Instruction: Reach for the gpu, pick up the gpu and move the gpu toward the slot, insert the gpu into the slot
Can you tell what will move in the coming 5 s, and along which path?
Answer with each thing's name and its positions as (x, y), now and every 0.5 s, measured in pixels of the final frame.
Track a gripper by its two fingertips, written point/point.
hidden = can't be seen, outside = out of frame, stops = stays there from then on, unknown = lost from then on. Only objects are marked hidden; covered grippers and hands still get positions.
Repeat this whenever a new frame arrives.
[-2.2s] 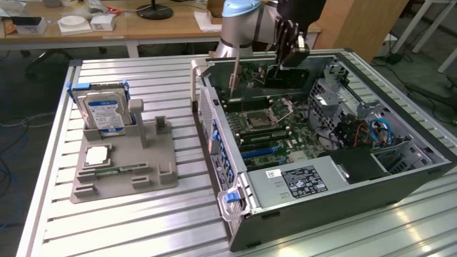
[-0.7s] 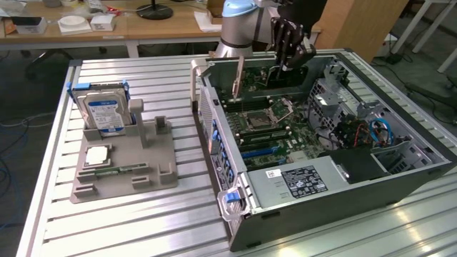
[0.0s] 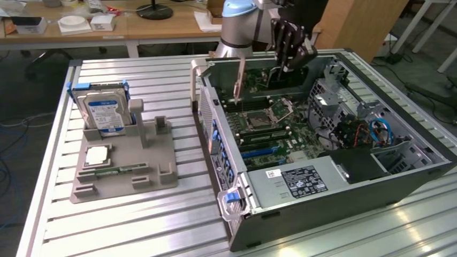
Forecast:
graphics card: (271, 81) (271, 82) (271, 84) (272, 86) (272, 87) (272, 89) (273, 91) (273, 94) (274, 97) (274, 101) (274, 103)
gripper: (278, 73)/(281, 78) (279, 74)/(282, 79) (280, 76)/(283, 81) (280, 77)/(284, 82) (281, 79)/(284, 84) (281, 81)/(284, 86) (281, 84)/(284, 89) (282, 86)/(284, 92) (282, 90)/(285, 95) (283, 93)/(286, 99) (282, 97)/(285, 103)

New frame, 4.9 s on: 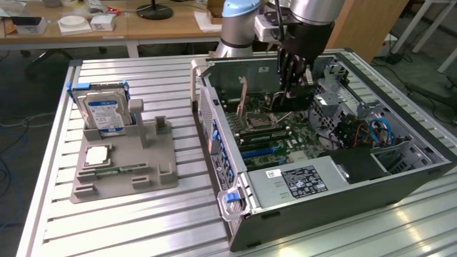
graphics card: (274, 103) (274, 106) (273, 109) (272, 112) (271, 114) (270, 116) (270, 118) (269, 120) (268, 122) (266, 124) (266, 127)
gripper: (283, 97)/(285, 102) (282, 100)/(284, 105) (280, 103)/(283, 108) (280, 106)/(282, 112) (278, 109)/(281, 115) (277, 111)/(279, 117) (276, 113)/(279, 119) (275, 114)/(278, 120) (274, 115)/(277, 121) (271, 117)/(274, 122) (272, 119)/(274, 125)

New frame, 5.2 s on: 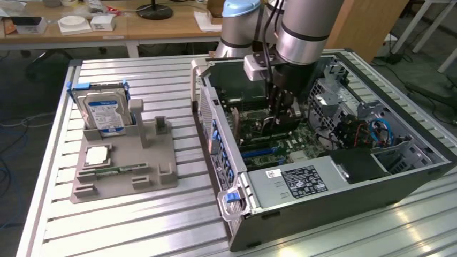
graphics card: (266, 128) (267, 129) (267, 130) (266, 131) (265, 132) (265, 132) (264, 133) (264, 134) (264, 135) stops
gripper: (272, 121)/(275, 126) (273, 123)/(276, 128) (273, 124)/(276, 129) (273, 125)/(276, 131) (272, 126)/(274, 132) (270, 127)/(273, 133) (269, 128)/(272, 134) (269, 129)/(271, 135) (269, 130)/(271, 136) stops

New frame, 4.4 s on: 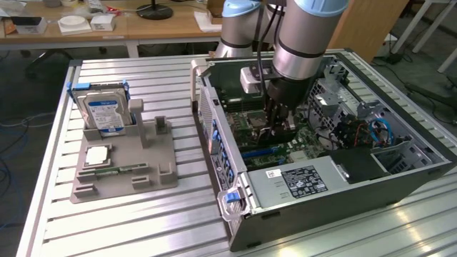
gripper: (269, 131)/(271, 137) (268, 133)/(270, 139) (266, 134)/(268, 140) (266, 136)/(268, 142) (265, 137)/(267, 142) (264, 138)/(266, 143) stops

